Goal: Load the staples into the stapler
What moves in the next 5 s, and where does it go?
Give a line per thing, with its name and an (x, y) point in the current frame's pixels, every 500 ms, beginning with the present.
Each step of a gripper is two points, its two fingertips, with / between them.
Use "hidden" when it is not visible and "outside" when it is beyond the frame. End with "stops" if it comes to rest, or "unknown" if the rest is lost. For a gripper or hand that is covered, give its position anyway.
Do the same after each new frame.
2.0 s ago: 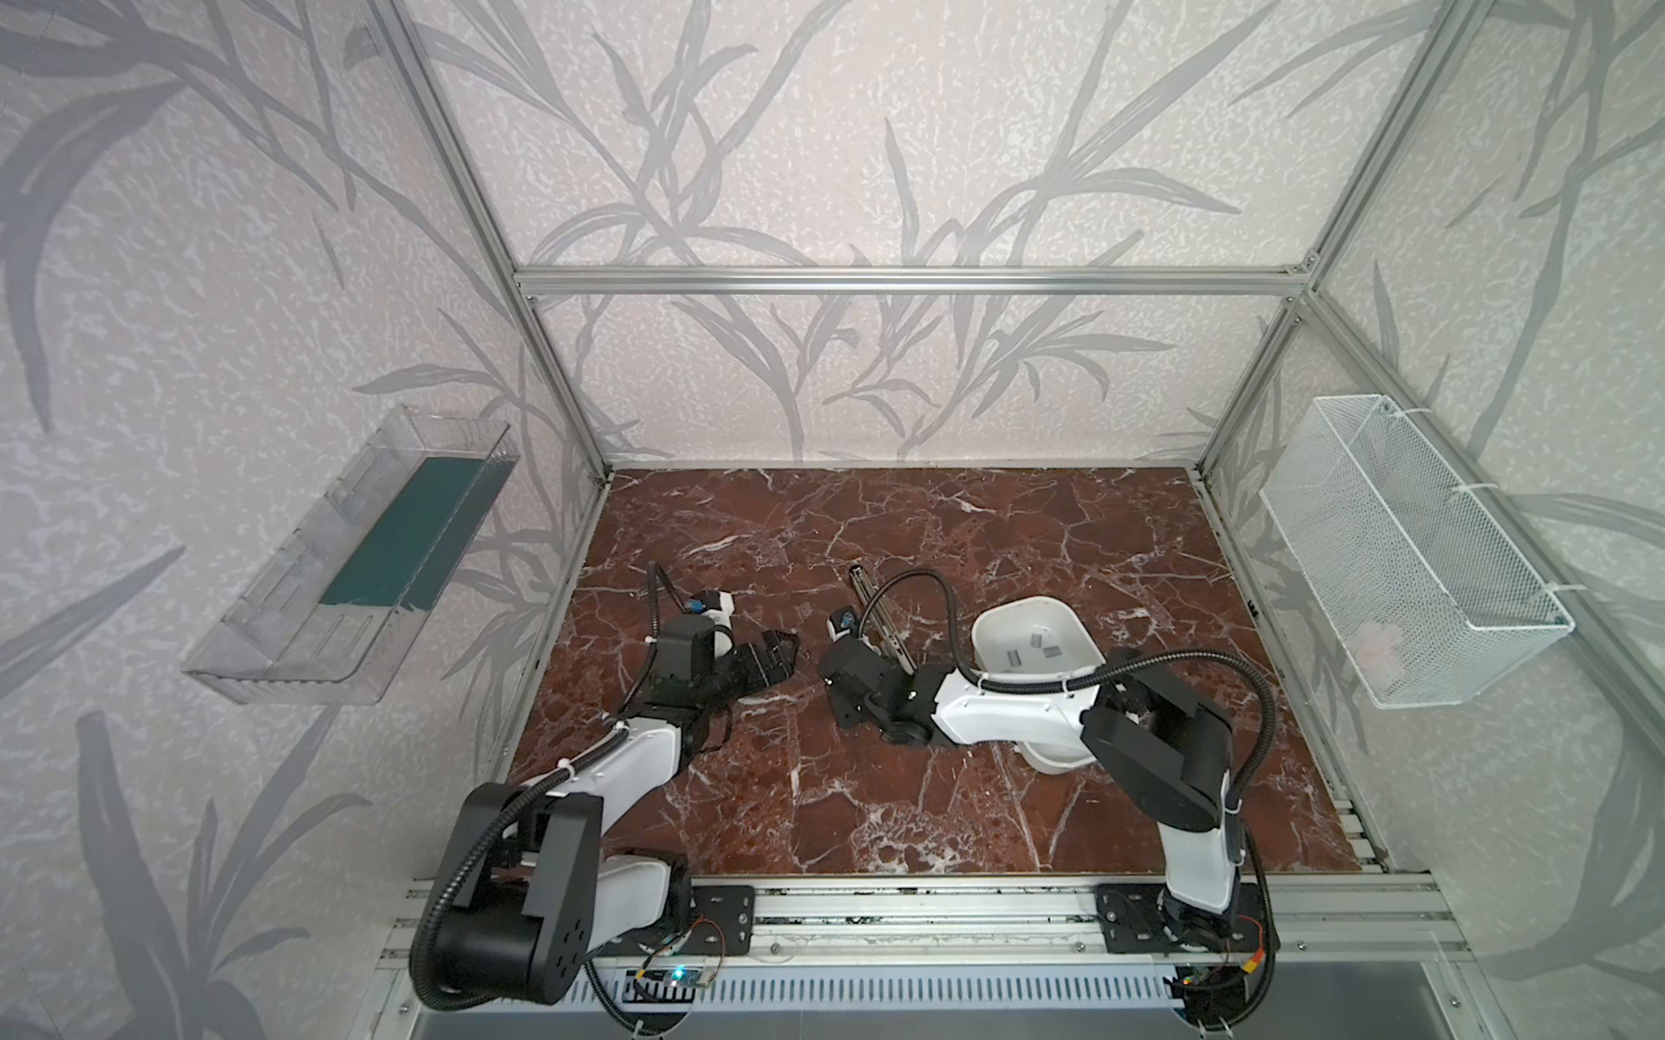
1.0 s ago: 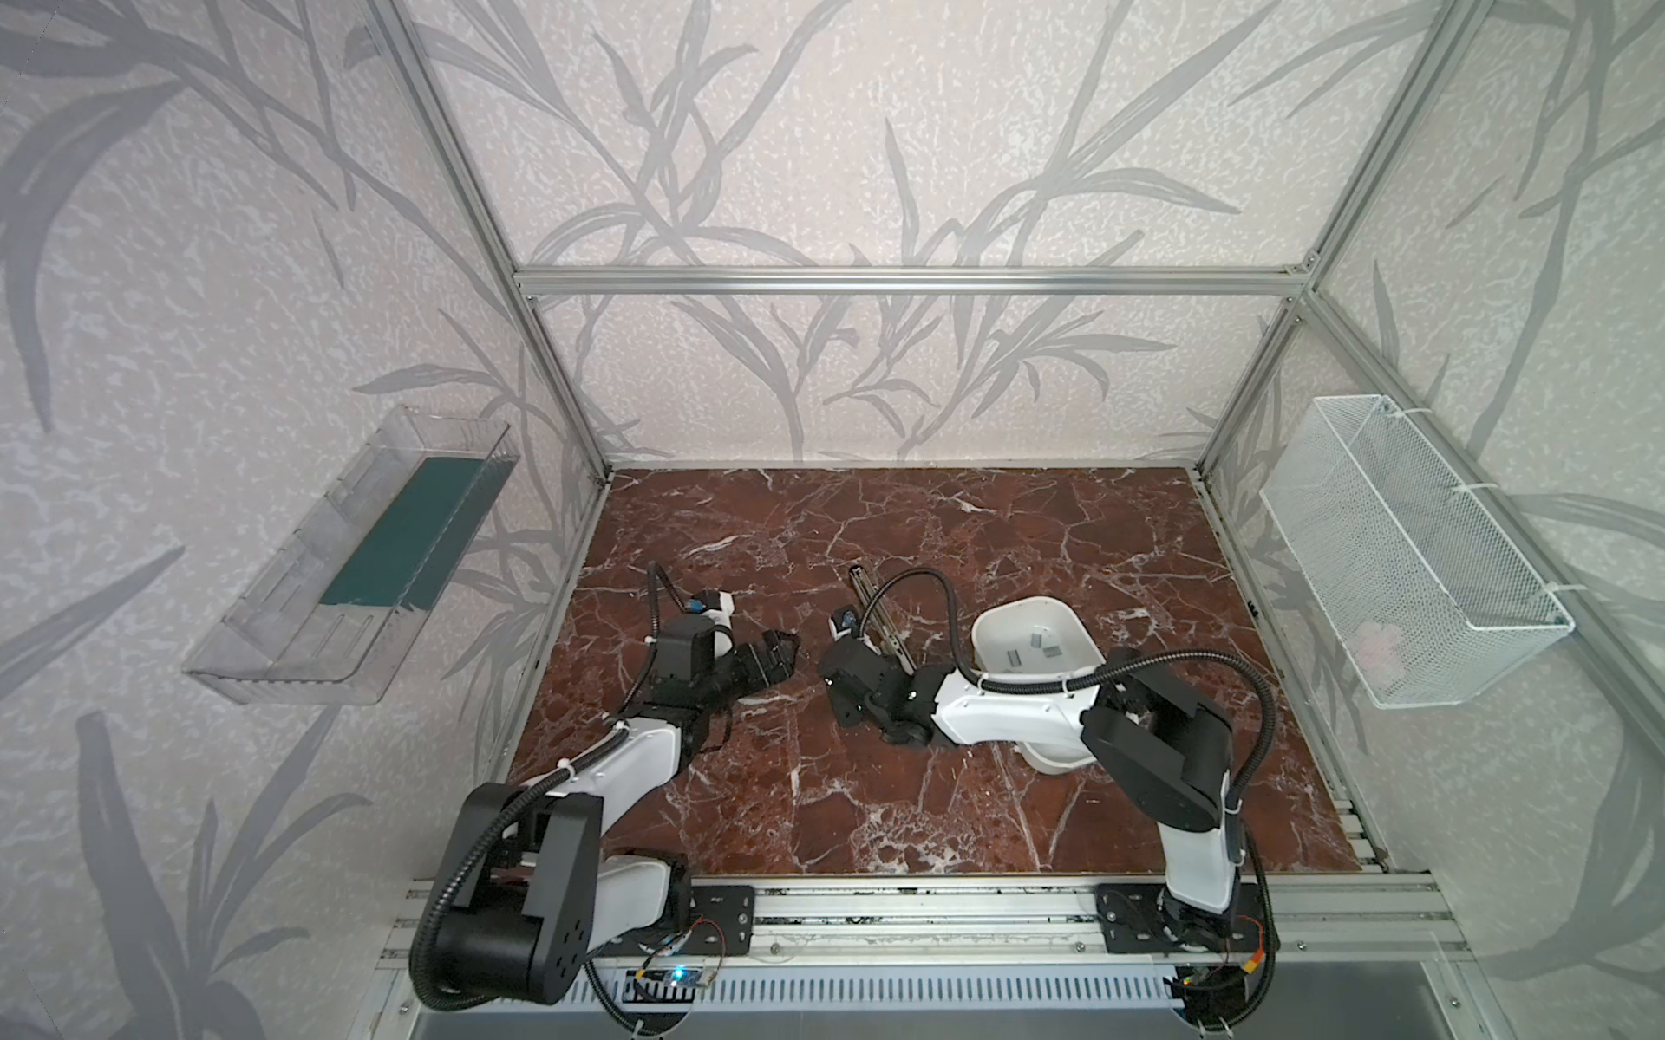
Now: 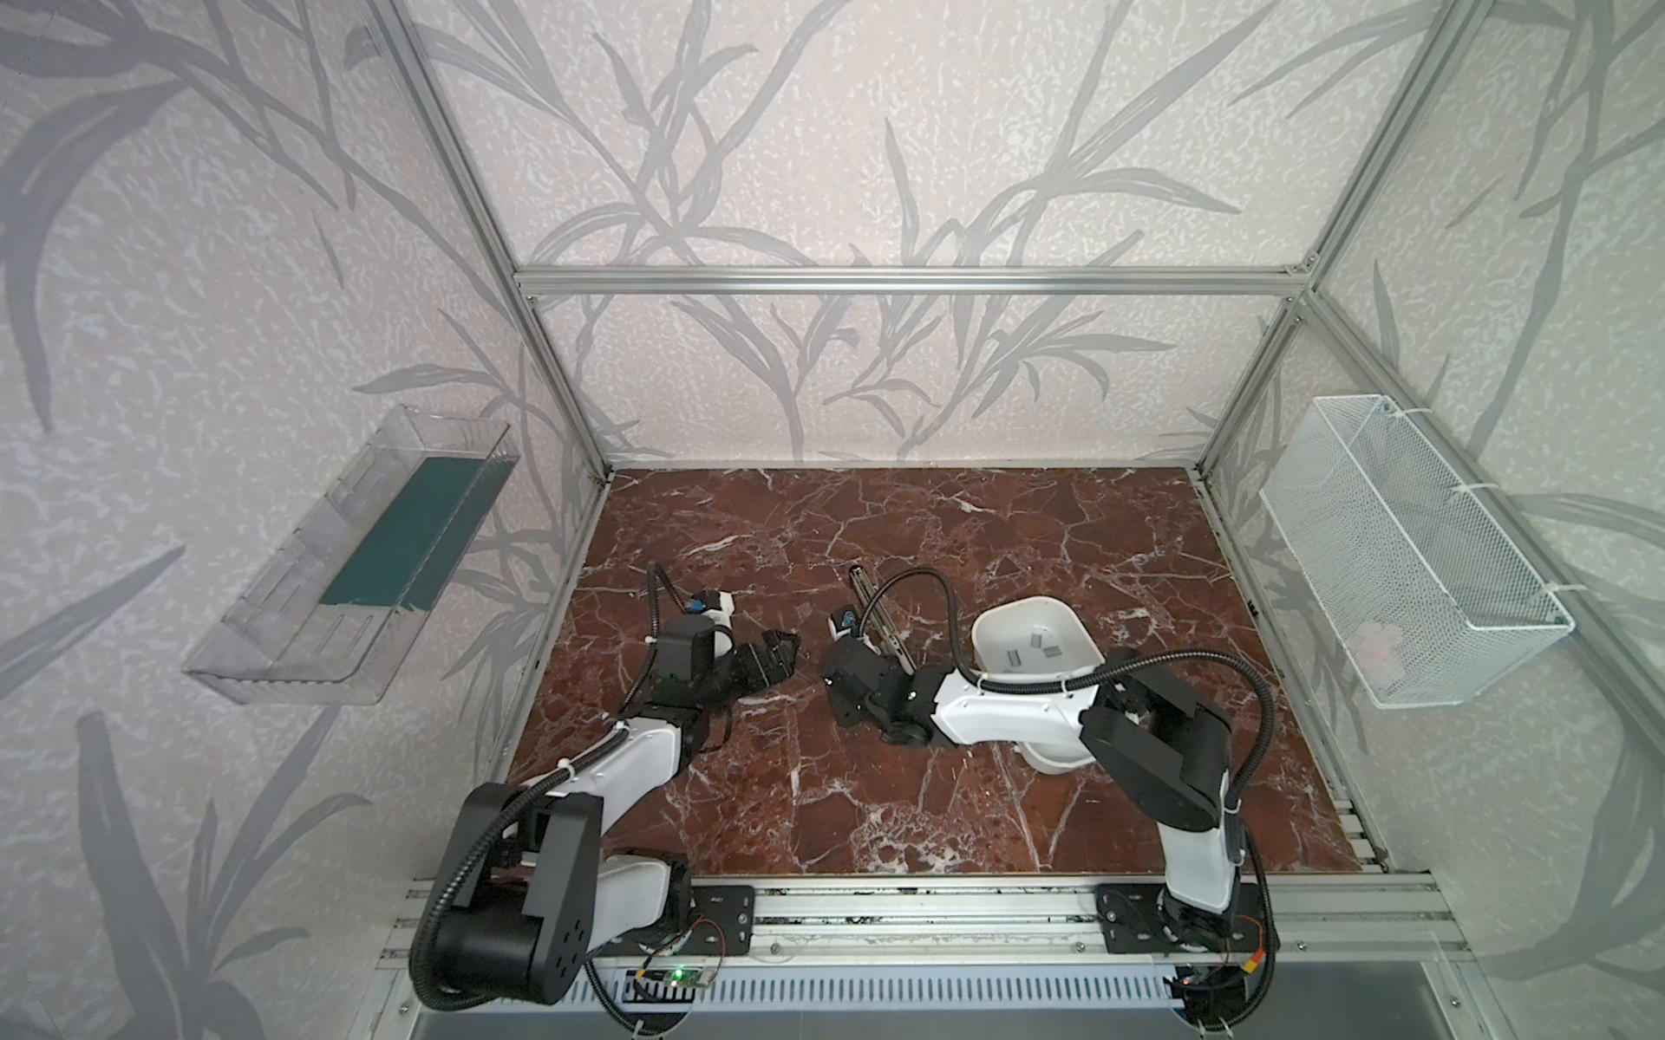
robot's left gripper: (747, 659)/(795, 640) (747, 658)/(796, 640) (748, 657)/(796, 639) (748, 656)/(796, 638) (748, 655)/(796, 637) (748, 654)/(796, 636) (748, 653)/(796, 635) (746, 649)/(793, 629) (729, 639)/(775, 613) (738, 632)/(785, 613) (740, 625)/(786, 609)

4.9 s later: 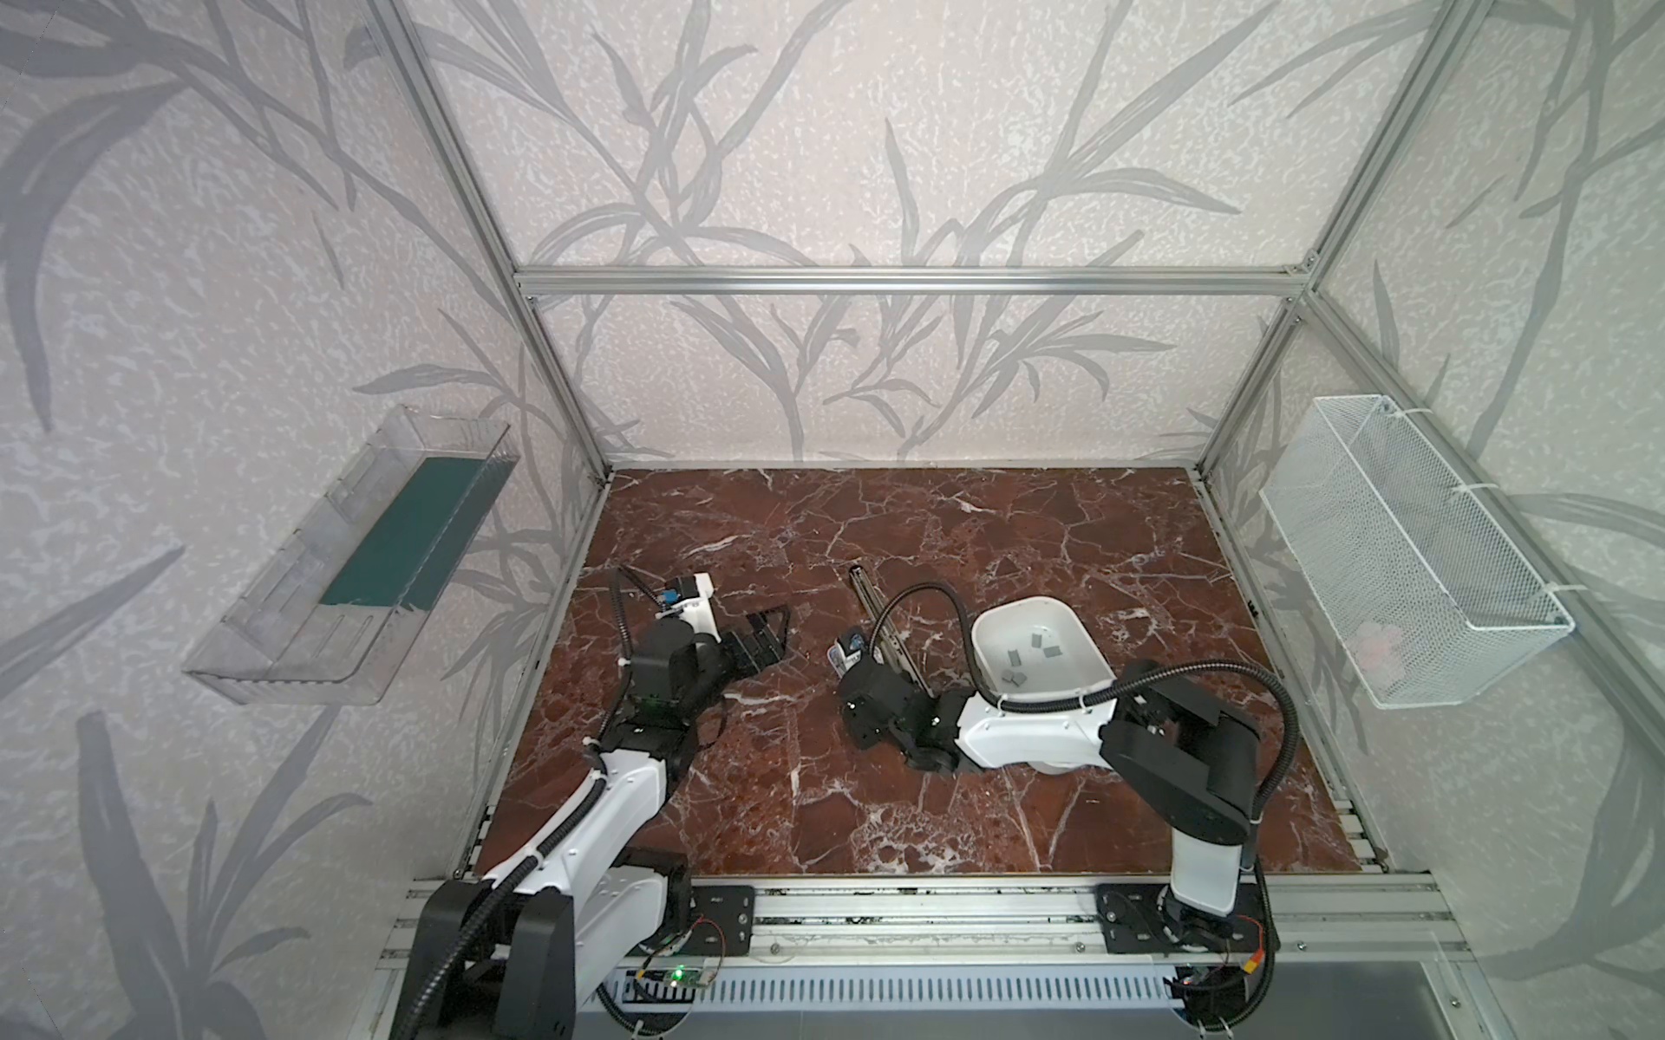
robot's left gripper: (740, 626)/(786, 609) (739, 625)/(786, 609) (740, 632)/(787, 615) (746, 643)/(792, 626) (754, 645)/(799, 629) (784, 655)/(814, 645) (827, 652)/(845, 649) (849, 660)/(864, 661) (852, 677)/(865, 680) stops

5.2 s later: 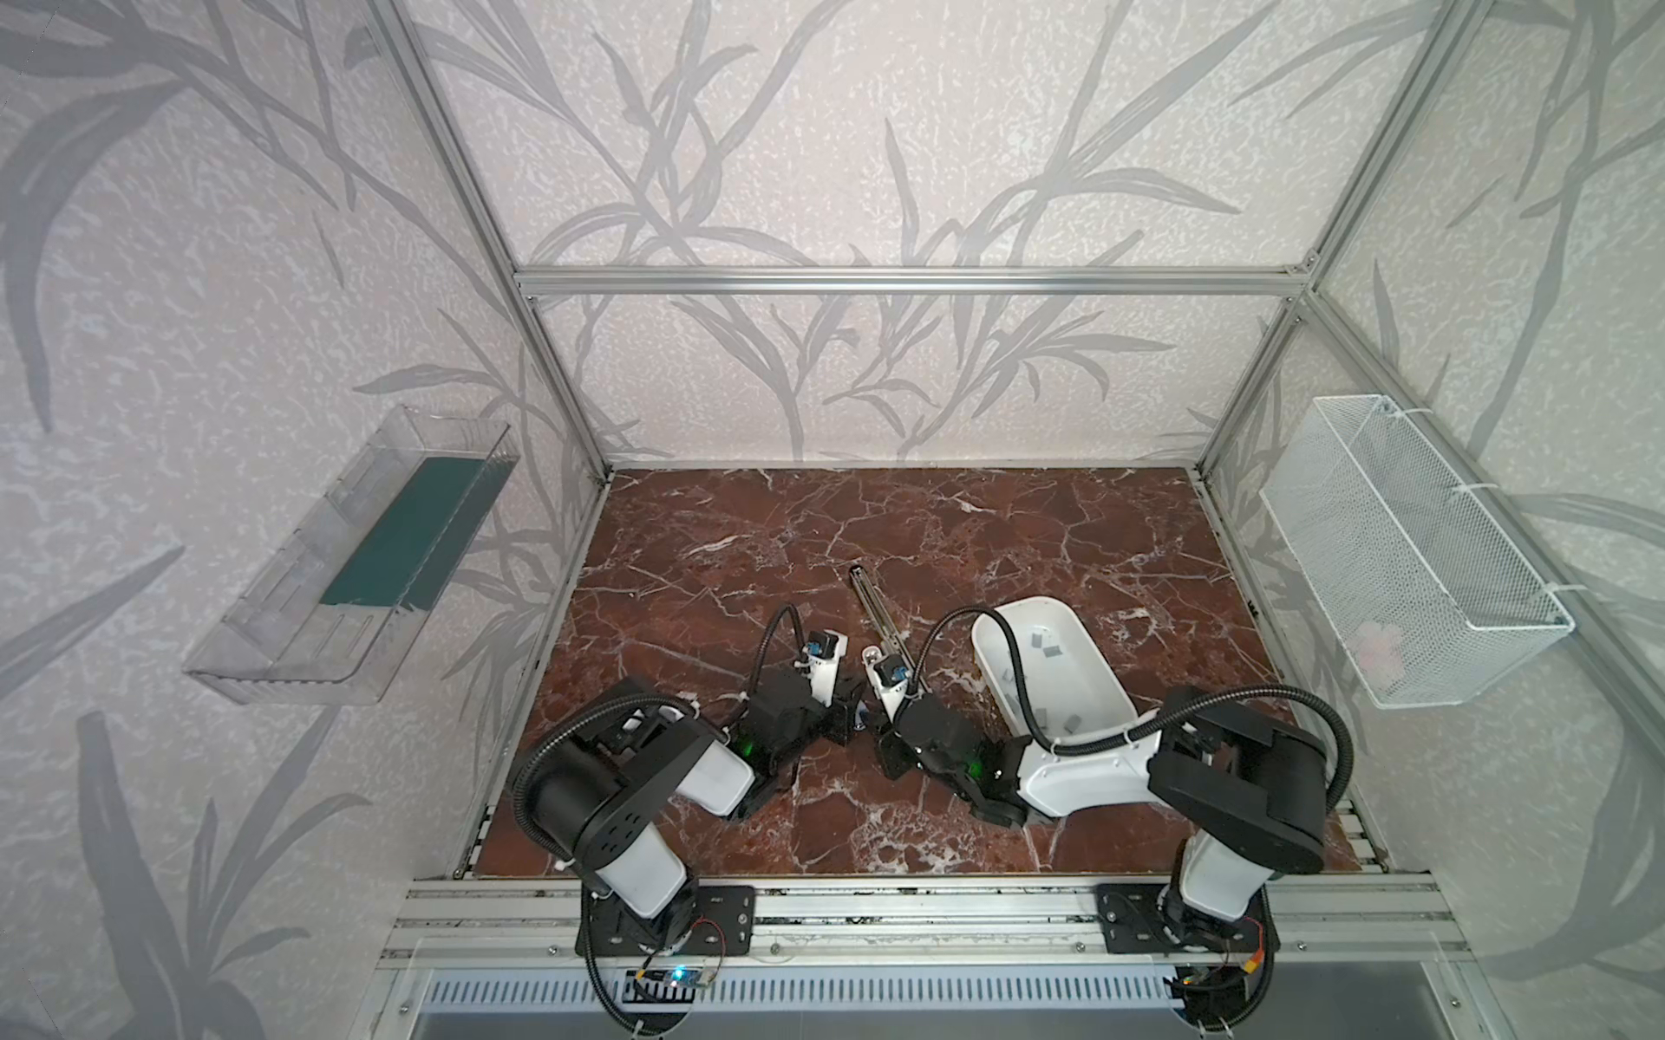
robot's left gripper: (853, 678)/(867, 684) (852, 676)/(863, 681) (853, 673)/(862, 677) (854, 673)/(862, 676) (852, 671)/(860, 675) (848, 674)/(859, 678) (830, 656)/(856, 665) (806, 636)/(861, 643) (797, 631)/(859, 636) (798, 636)/(859, 642) (803, 646)/(854, 647)

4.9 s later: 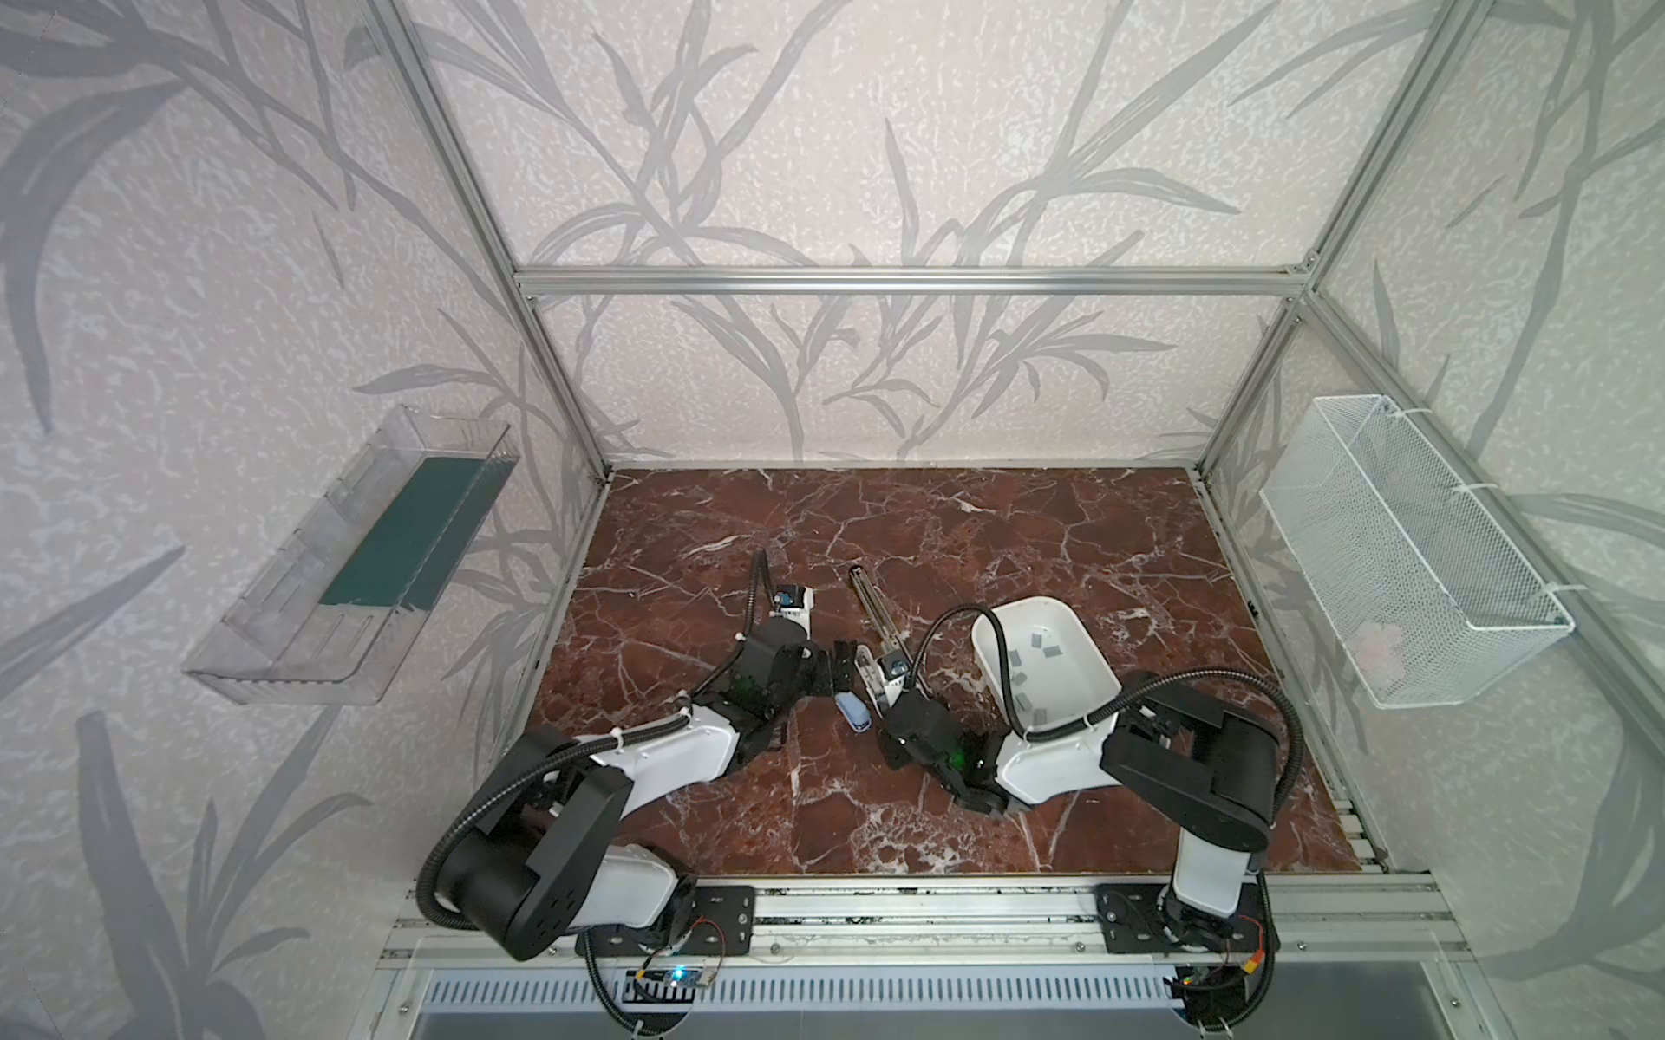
robot's left gripper: (798, 641)/(853, 643) (828, 654)/(868, 656) (856, 644)/(881, 649) (882, 653)/(899, 660) (886, 674)/(902, 683) (885, 675)/(901, 685) (873, 666)/(890, 675) (860, 667)/(877, 675) stops

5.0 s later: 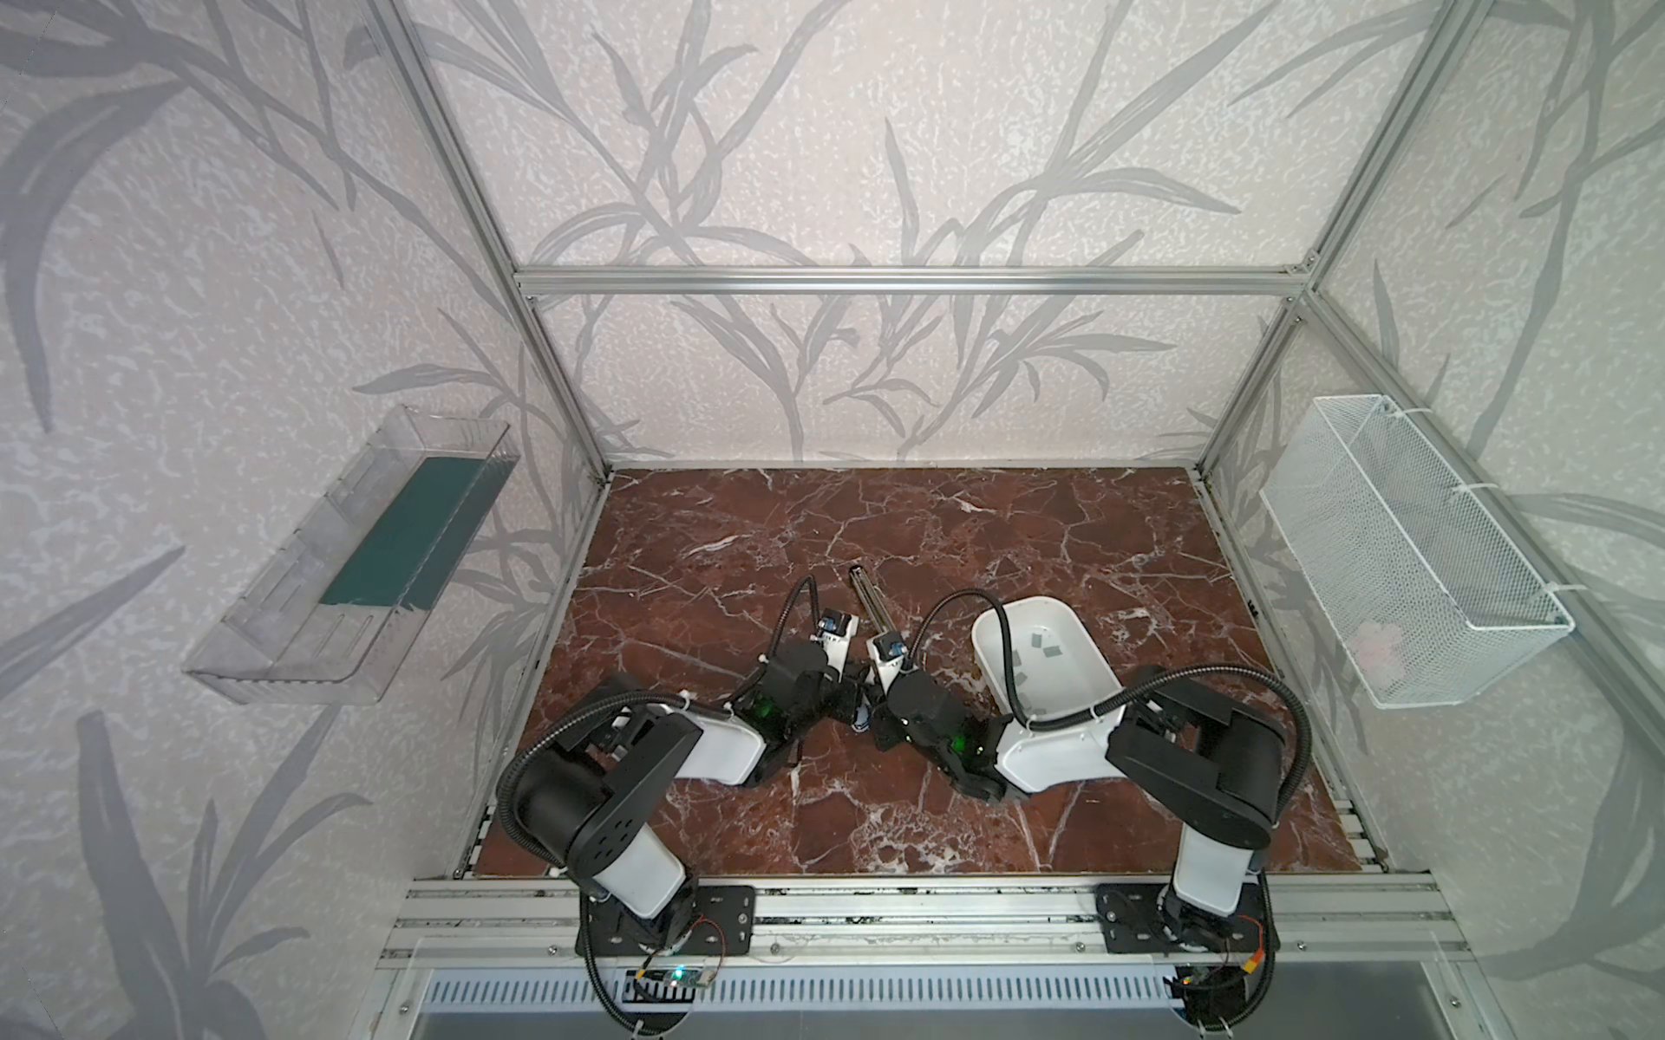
robot's left gripper: (855, 663)/(870, 670) (850, 662)/(865, 668) (851, 661)/(865, 667) (852, 661)/(866, 667) (850, 661)/(869, 669) (822, 628)/(875, 642) (808, 616)/(869, 624) (802, 620)/(863, 625) (805, 619)/(863, 624) (806, 625)/(858, 625) (794, 632)/(844, 622)
robot's right gripper: (864, 688)/(875, 683) (861, 683)/(870, 679) (864, 683)/(872, 681) (865, 680)/(873, 678) (861, 691)/(876, 682) (918, 693)/(944, 681) (914, 693)/(939, 682) (909, 695)/(936, 682) (910, 705)/(929, 694) stops

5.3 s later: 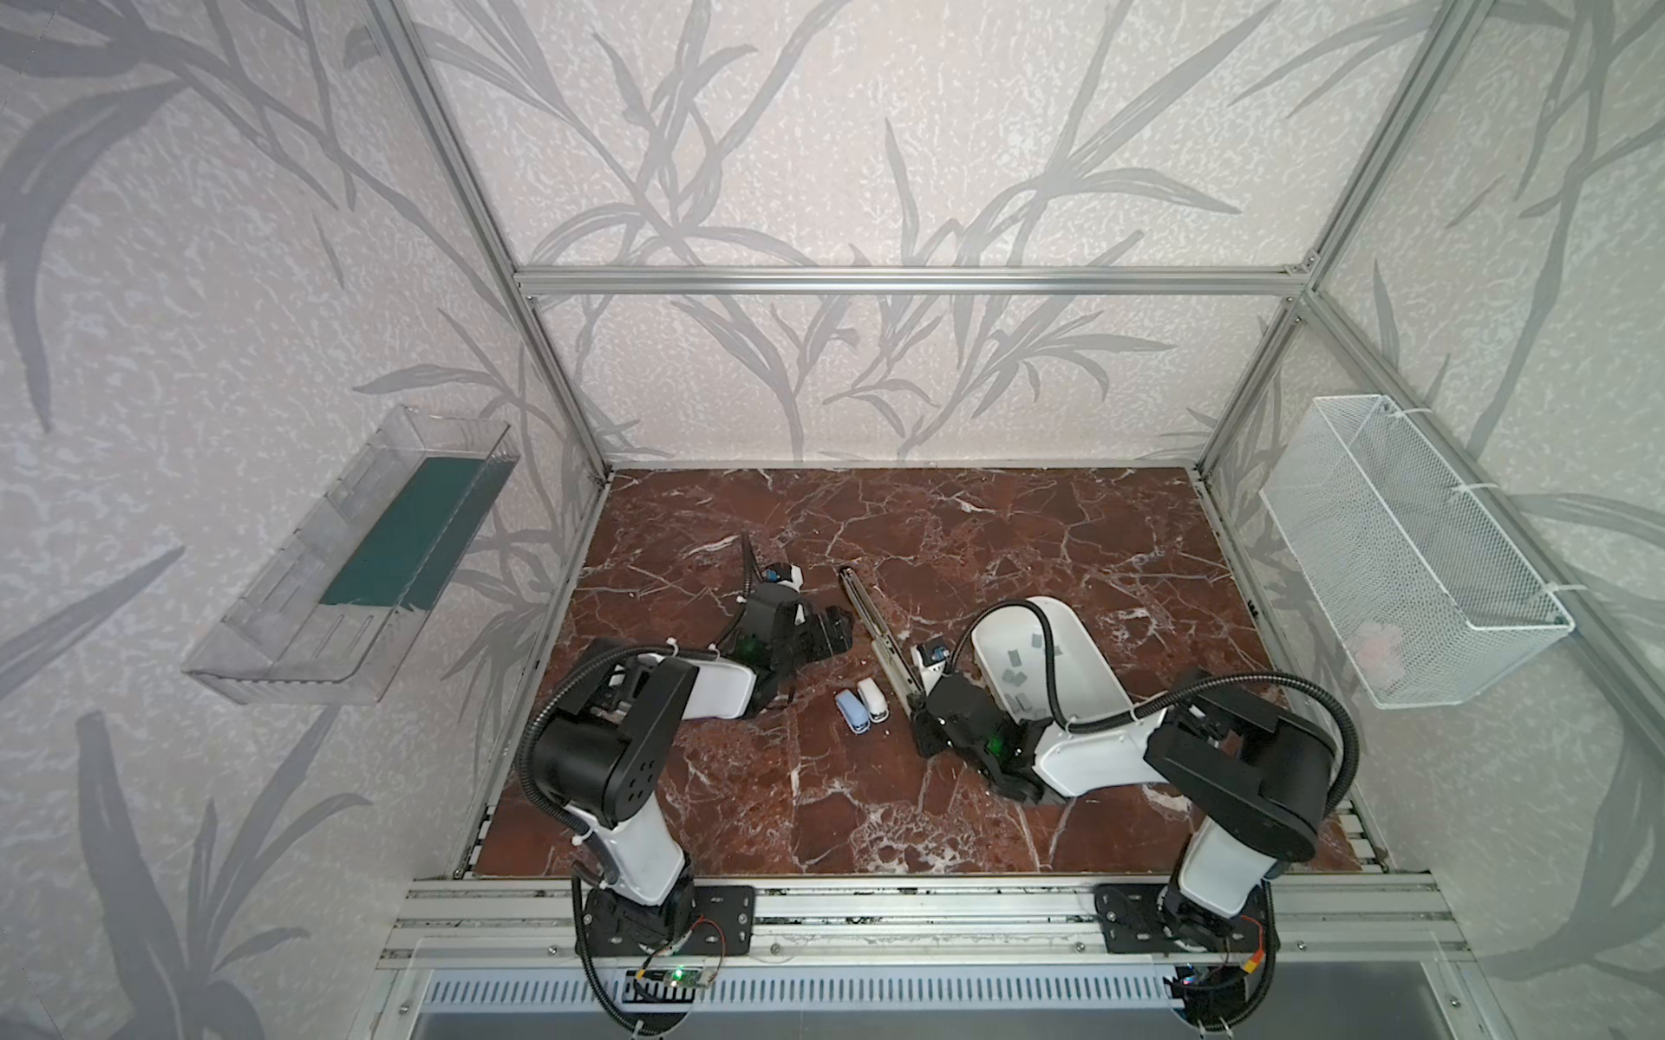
long metal stapler: (882, 645) (881, 645) (880, 645) (880, 645) (882, 646) (886, 656) (896, 674) (902, 687) stops
robot's left gripper: (807, 630)/(852, 618) (843, 606)/(880, 595) (845, 590)/(876, 578) (850, 591)/(871, 584) (874, 588)/(894, 587) (878, 597)/(900, 603) (884, 616)/(910, 631) (888, 627)/(922, 653) (882, 639)/(924, 675) stops

